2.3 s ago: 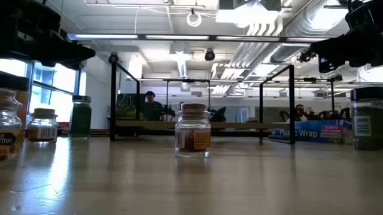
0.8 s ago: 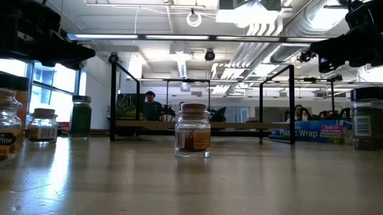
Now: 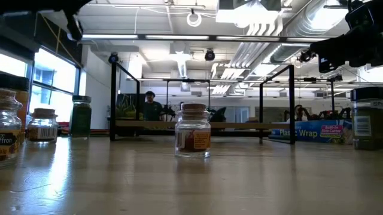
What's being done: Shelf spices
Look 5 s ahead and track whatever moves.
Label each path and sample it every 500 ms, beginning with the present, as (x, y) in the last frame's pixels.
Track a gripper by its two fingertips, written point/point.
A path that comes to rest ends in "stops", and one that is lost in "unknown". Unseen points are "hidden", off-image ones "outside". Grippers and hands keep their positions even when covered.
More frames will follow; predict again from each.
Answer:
cork-topped glass spice jar: (193, 130) (193, 130) (193, 130) (193, 130) (193, 130) (196, 130) (205, 97) (201, 64) (172, 98) (168, 110) (166, 112)
robot's left gripper: outside (159, 10)/(159, 10) (190, 28)/(190, 23) (209, 57)/(208, 38) (198, 110)/(189, 107) (205, 129)/(200, 130) (203, 113)/(205, 108) (197, 71)/(203, 68) (170, 96)/(175, 96) (169, 111)/(175, 111) (165, 112)/(172, 112)

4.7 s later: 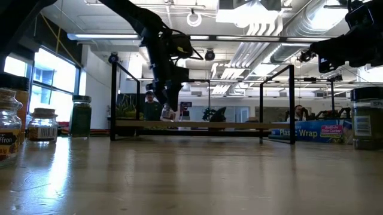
robot's left gripper: (168, 111)/(175, 111) (162, 111)/(169, 112) (160, 112)/(167, 113) (167, 91)/(176, 91) (159, 29)/(164, 23) outside (88, 34)/outside outside (30, 72)/outside (36, 105)/outside (30, 131)/outside

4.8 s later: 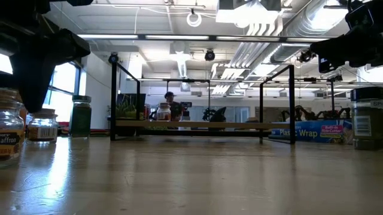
cork-topped glass saffron jar: (4, 128) (7, 128) (147, 67) (163, 78) (161, 95) (161, 94) (164, 91) (166, 91) (164, 99) (162, 108) (161, 111)
robot's left gripper: (40, 114)/outside (22, 134)/outside (162, 60)/(166, 48) (159, 91)/(169, 89) (155, 103)/(167, 102) (156, 103)/(169, 102) (161, 96)/(173, 95) (164, 95)/(174, 94) (159, 109)/(170, 111) (156, 109)/(170, 111) (155, 109)/(169, 111)

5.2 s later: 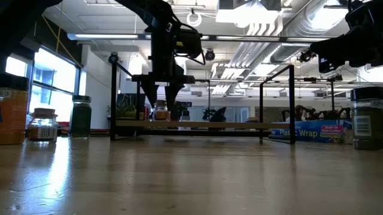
robot's left gripper: (155, 108)/(168, 110) (163, 95)/(175, 96) (174, 84)/(177, 81) (159, 109)/(159, 109) (159, 110)/(159, 110) (170, 101)/(170, 101) (171, 27)/(171, 27) outside (62, 60)/(60, 52) (53, 101)/(53, 103) (48, 111)/(47, 114)

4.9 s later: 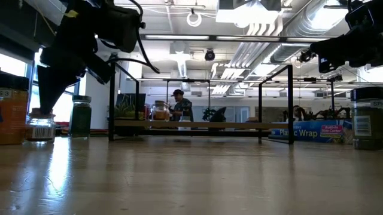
cork-topped glass jar with barcode: (41, 126) (41, 126) (41, 126) (44, 124) (113, 75) (144, 80) (157, 99) (155, 103) (153, 107) (152, 110) (152, 110)
robot's left gripper: (46, 111)/(45, 113) (42, 110)/(41, 112) (36, 117)/(29, 121) (35, 122)/(30, 126) (101, 64)/(101, 56) (151, 95)/(157, 94) (149, 99)/(156, 99) (148, 108)/(156, 108) (146, 107)/(154, 108) (148, 102)/(157, 103) (172, 88)/(183, 86)

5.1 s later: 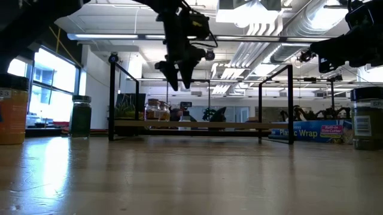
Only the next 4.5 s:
robot's left gripper: (176, 91)/(186, 90) (173, 103)/(180, 104) (168, 104)/(173, 104) (171, 99)/(175, 99) (166, 108)/(168, 108) (172, 93)/(173, 93) (192, 33)/(194, 31) outside outside outside

